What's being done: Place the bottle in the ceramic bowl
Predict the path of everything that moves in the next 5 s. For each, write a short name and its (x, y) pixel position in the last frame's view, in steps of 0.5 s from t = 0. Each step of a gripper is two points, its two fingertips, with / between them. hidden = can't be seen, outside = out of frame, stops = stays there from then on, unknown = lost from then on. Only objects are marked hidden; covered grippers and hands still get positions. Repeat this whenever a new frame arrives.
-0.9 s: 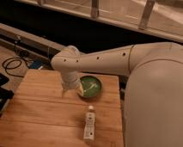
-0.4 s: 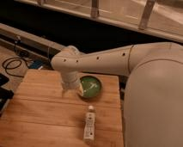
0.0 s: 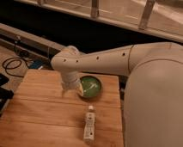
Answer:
clear bottle with white label: (90, 126) (90, 126) (90, 126) (90, 126) (90, 126) (90, 126) (90, 126) (90, 126) (89, 125) (89, 122) (87, 110)
robot's right gripper: (65, 98)/(82, 96) (65, 98)/(82, 96) (65, 98)/(82, 96) (68, 101)/(85, 99) (77, 112)/(95, 112) (78, 113)/(96, 113) (81, 116)/(97, 116) (80, 119)/(96, 119) (86, 120)/(95, 121) (90, 120)/(91, 120) (88, 108)/(89, 108)

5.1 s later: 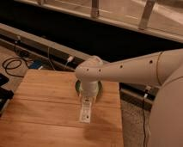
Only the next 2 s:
clear bottle with white label: (86, 106) (85, 100) (87, 97) (87, 90) (87, 83)
robot's right gripper: (88, 103)/(89, 103) (86, 95)/(88, 95) (88, 94)/(89, 94) (87, 81)/(89, 81) (89, 78)/(90, 78)

